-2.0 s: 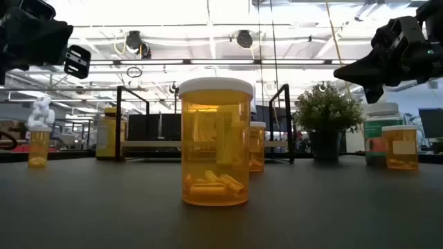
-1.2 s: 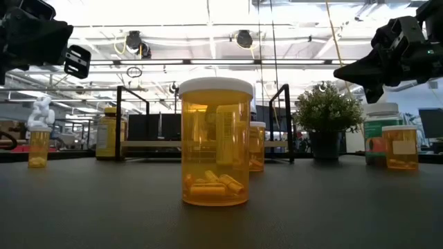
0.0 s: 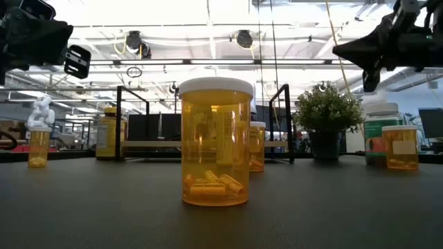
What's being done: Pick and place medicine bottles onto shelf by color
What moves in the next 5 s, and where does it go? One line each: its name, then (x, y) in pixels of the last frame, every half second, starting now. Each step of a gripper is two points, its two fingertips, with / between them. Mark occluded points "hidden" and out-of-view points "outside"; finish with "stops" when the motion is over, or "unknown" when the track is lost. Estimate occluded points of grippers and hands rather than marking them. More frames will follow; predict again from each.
green-labelled supplement bottle: (383, 135) (383, 135) (383, 135) (383, 135) (383, 135) (383, 135) (383, 130) (384, 118) (385, 105) (316, 49) (248, 66)
left gripper: (72, 28)/(69, 26) (73, 27)/(71, 26) outside outside (97, 6)/(95, 5) (146, 19)/(146, 15) (163, 27)/(165, 21) (165, 34)/(169, 28) (167, 42)/(173, 35) (167, 43)/(172, 37) (161, 47)/(166, 41)
right gripper: (332, 49)/(334, 52) (325, 55)/(327, 57) (302, 10)/(305, 12) (317, 21)/(320, 23) (338, 39)/(343, 48) (364, 75)/(371, 81) (374, 88)/(380, 93) (378, 86)/(383, 90) (381, 83)/(385, 86) (318, 22)/(325, 19) (253, 46)/(258, 43)

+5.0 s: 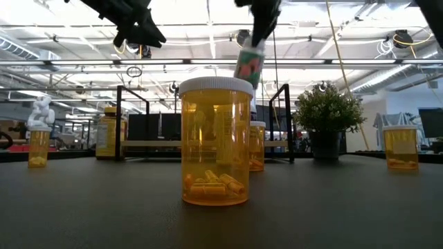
green-labelled supplement bottle: (248, 66) (244, 107) (248, 117) (250, 122) stops
left gripper: (161, 47)/(166, 41) (160, 49)/(165, 44) (160, 48)/(165, 43) (160, 49)/(165, 44) (159, 50)/(164, 45) (159, 49)/(164, 44) (163, 42)/(167, 36) (163, 30)/(166, 21) (154, 22)/(157, 11) (149, 22)/(152, 10) (148, 26)/(152, 14)
right gripper: (253, 46)/(258, 43) (248, 90)/(253, 88) (250, 101)/(254, 101) (246, 106)/(255, 106) (242, 86)/(254, 88) (238, 47)/(248, 52) (229, 14)/(235, 21) (228, 0)/(235, 8) (225, 33)/(242, 34) (222, 56)/(243, 52) (219, 65)/(241, 59)

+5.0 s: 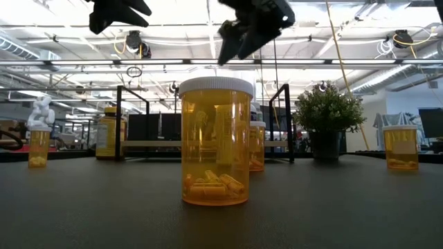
white bottle with purple label: (235, 127) (235, 127) (235, 127) (233, 116) (233, 78) (253, 100) (254, 111) (254, 115) stops
left gripper: (148, 26)/(152, 14) (149, 31)/(153, 21) (150, 37)/(154, 27) (151, 42)/(155, 33) (155, 45)/(160, 38) (156, 49)/(161, 43) (159, 45)/(164, 39) (160, 44)/(165, 37) (167, 34)/(172, 27) (166, 33)/(170, 25) (159, 40)/(164, 33)
right gripper: (219, 65)/(241, 59) (224, 76)/(241, 73) (229, 87)/(241, 86) (232, 86)/(240, 87) (232, 56)/(243, 54) (249, 80)/(259, 78) (249, 90)/(260, 89) (250, 73)/(261, 79) (263, 28)/(270, 38) (256, 47)/(260, 52) (246, 91)/(250, 92)

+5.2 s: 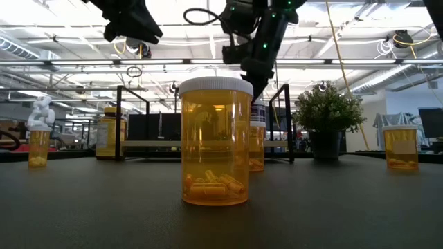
left gripper: (158, 43)/(163, 35) (158, 44)/(163, 37) (157, 46)/(163, 38) (157, 46)/(163, 38) (157, 46)/(163, 38) (157, 40)/(162, 31) (155, 14)/(159, 11) outside outside outside outside
right gripper: (246, 102)/(251, 103) (246, 103)/(252, 104) (246, 105)/(252, 106) (246, 106)/(251, 107) (246, 106)/(251, 107) (243, 85)/(247, 87) (242, 33)/(245, 35) outside outside outside (0, 1)/(0, 19)

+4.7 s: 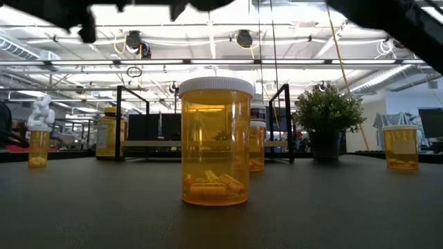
white aspirin bottle: hidden hidden hidden hidden hidden hidden (6, 21) (59, 48) (127, 83) (194, 118) (267, 134)
right gripper: (0, 0)/(0, 6) (0, 2)/(0, 29) (10, 5)/(28, 39) (93, 3)/(107, 31) (173, 4)/(178, 30) (198, 4)/(201, 23) (204, 1)/(205, 6) outside outside outside outside

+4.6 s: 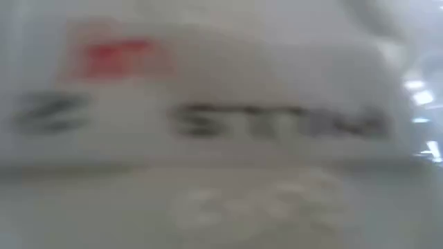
white aspirin bottle: (208, 124) (282, 136) (356, 148) (375, 152) (343, 158) (271, 145) (331, 64) (316, 8) (267, 4) (258, 11) (268, 9)
amber pill bottle with white cap: hidden hidden (215, 141) (215, 141) (195, 136) (163, 144) (188, 160) (176, 160) (172, 160) stops
left gripper: outside outside outside (381, 66)/(415, 35) (305, 172)/(391, 128) (230, 214)/(308, 180) (305, 130)/(356, 104) (301, 10)/(339, 0) (254, 13)/(285, 1) (263, 24)/(274, 6) (279, 15)/(267, 1)
right gripper: outside outside (334, 7)/(338, 36) outside (356, 10)/(360, 33) (354, 10)/(358, 34) outside (356, 0)/(360, 3) outside (305, 0)/(318, 9) (305, 0)/(323, 10)

